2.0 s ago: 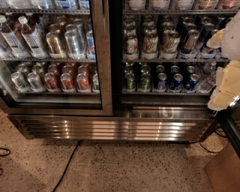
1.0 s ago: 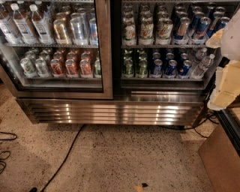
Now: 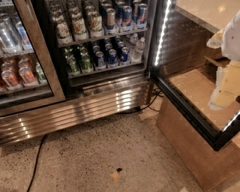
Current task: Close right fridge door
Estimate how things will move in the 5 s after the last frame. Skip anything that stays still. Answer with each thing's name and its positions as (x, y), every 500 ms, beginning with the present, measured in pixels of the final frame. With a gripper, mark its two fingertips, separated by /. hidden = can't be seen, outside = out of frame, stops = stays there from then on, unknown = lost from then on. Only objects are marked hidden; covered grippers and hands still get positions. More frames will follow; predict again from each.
glass fridge door with black frame: (203, 64) (184, 58) (156, 55) (123, 53) (113, 52) stops
robot gripper with yellow fingers: (209, 45)/(214, 107) (208, 45)/(213, 107) (208, 44)/(214, 106) (209, 42)/(214, 105) (211, 27)/(213, 87) (206, 31)/(209, 89) (195, 45)/(198, 96) (184, 57)/(189, 105) (180, 61)/(186, 109) (182, 45)/(184, 90) (181, 40)/(185, 83)

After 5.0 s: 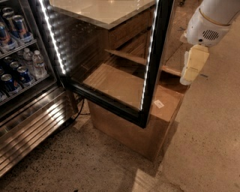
robot gripper with yellow fingers: (181, 40)/(185, 83) (182, 40)/(191, 83) (179, 39)/(194, 84) (176, 43)/(191, 86) (172, 53)/(186, 90) (168, 59)/(180, 92) (167, 63)/(177, 91) (166, 73)/(170, 83) (167, 76)/(168, 79) stops

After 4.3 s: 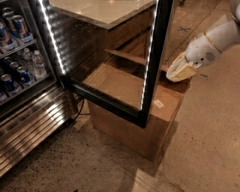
glass fridge door with black frame: (113, 52) (113, 52) (113, 52) (113, 52) (113, 52) (112, 53) (112, 53) (111, 54) (109, 55) stops
robot gripper with yellow fingers: (167, 76)/(168, 78) (167, 76)/(168, 78) (167, 76)/(168, 78) (167, 70)/(170, 79) (167, 54)/(175, 82) (165, 57)/(171, 79) (163, 61)/(166, 75) (163, 62)/(165, 71) (163, 62)/(164, 67) (162, 62)/(163, 64) (159, 60)/(161, 62)

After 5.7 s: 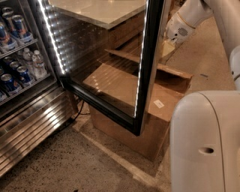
robot gripper with yellow fingers: (156, 57)/(157, 60) (156, 57)/(157, 60) (156, 61)/(157, 64) (158, 66)/(159, 69) (159, 72)/(160, 74) (158, 82)/(159, 85) (160, 79)/(162, 82) (161, 68)/(162, 70) (161, 64)/(162, 67) stops

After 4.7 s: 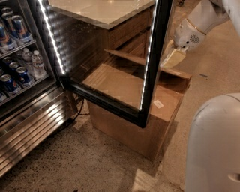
robot gripper with yellow fingers: (160, 64)/(162, 66) (160, 64)/(162, 66) (161, 64)/(162, 66) (161, 63)/(162, 65) (162, 63)/(164, 65) (162, 63)/(164, 66) (164, 63)/(165, 66) (165, 73)/(166, 76) (165, 95)/(166, 98) (164, 95)/(166, 98) (162, 94)/(163, 97)

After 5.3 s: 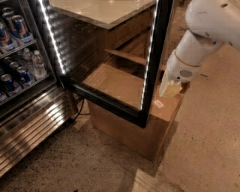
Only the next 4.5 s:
robot gripper with yellow fingers: (160, 93)/(162, 96) (161, 94)/(163, 96) (164, 84)/(166, 87) (168, 69)/(170, 72) (172, 54)/(174, 56) (175, 43)/(177, 45) (173, 44)/(175, 46) (170, 47)/(172, 49) (170, 51)/(171, 54) (167, 56)/(168, 59)

